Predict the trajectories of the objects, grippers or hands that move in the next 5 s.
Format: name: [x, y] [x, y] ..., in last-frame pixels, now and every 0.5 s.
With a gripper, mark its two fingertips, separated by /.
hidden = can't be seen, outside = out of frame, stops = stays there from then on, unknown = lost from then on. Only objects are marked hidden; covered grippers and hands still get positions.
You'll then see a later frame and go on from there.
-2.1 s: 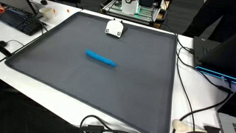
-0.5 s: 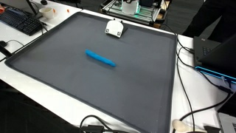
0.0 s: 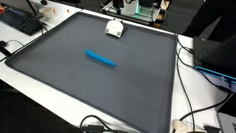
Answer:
white dough scraper: [114, 28] [114, 28] [114, 28] [114, 28] [114, 28] [114, 28] [112, 28] [110, 27] [110, 22] [113, 15] [116, 14]
gripper: [122, 8]/[119, 15] [121, 15]/[117, 23] [121, 19]/[117, 26] [120, 22]/[116, 29] [118, 24]/[114, 30] [117, 27]/[114, 31] [115, 29]/[114, 30] [112, 29]/[112, 29] [112, 25]/[112, 25] [115, 17]/[115, 17] [119, 16]/[119, 16]

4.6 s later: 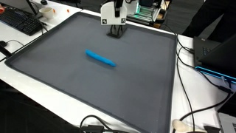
white dough scraper: [114, 14] [116, 14] [116, 21] [116, 28] [111, 40] [108, 51] [107, 57] [106, 60] [107, 61] stops
gripper: [116, 17]/[117, 17] [119, 16]/[119, 16] [119, 16]/[120, 16] [119, 27]/[120, 27] [112, 40]/[113, 40] [111, 49]/[111, 49] [110, 54]/[110, 54] [109, 56]/[110, 56] [109, 58]/[110, 58] stops

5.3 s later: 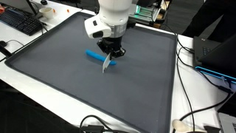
white dough scraper: [107, 62] [108, 60] [109, 58] [110, 55] [107, 51] [102, 49] [101, 52] [102, 55] [102, 57] stops
gripper: [110, 59]/[110, 59] [110, 57]/[111, 58] [112, 54]/[113, 54] [113, 51]/[113, 52] [109, 47]/[110, 47] [104, 45]/[105, 46] [104, 48]/[104, 48] [104, 51]/[105, 52] [104, 53]/[104, 53] stops

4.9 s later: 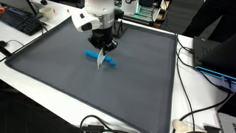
white dough scraper: [101, 58] [101, 58] [102, 58] [102, 56] [100, 52] [98, 49] [94, 48] [95, 50] [96, 52] stops
gripper: [103, 54]/[104, 54] [103, 55]/[104, 55] [103, 54]/[104, 54] [105, 52]/[105, 52] [104, 51]/[105, 51] [99, 46]/[100, 46] [96, 45]/[97, 45] [97, 47]/[97, 47] [98, 49]/[98, 49] stops

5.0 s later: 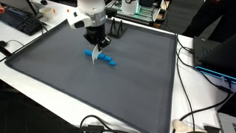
white dough scraper: [97, 54] [97, 54] [97, 54] [98, 51] [99, 49] [95, 48] [92, 47] [91, 49] [90, 51] [90, 53] [90, 54]
gripper: [99, 50]/[99, 50] [99, 50]/[100, 50] [99, 50]/[100, 50] [101, 48]/[102, 48] [101, 45]/[101, 46] [97, 43]/[97, 43] [93, 43]/[93, 43] [93, 46]/[93, 46] [91, 48]/[92, 48] [91, 49]/[92, 49] [92, 51]/[93, 51]

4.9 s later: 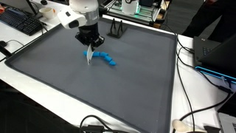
white dough scraper: [90, 54] [91, 54] [91, 54] [92, 51] [91, 47] [97, 37] [102, 27] [107, 19] [111, 20] [115, 22] [114, 24]
gripper: [92, 50]/[92, 50] [92, 51]/[93, 51] [93, 50]/[94, 51] [94, 48]/[95, 48] [94, 44]/[94, 44] [95, 33]/[95, 34] [102, 24]/[102, 24] [110, 20]/[110, 20] [117, 19]/[117, 19] [117, 23]/[117, 23] [117, 25]/[116, 26]

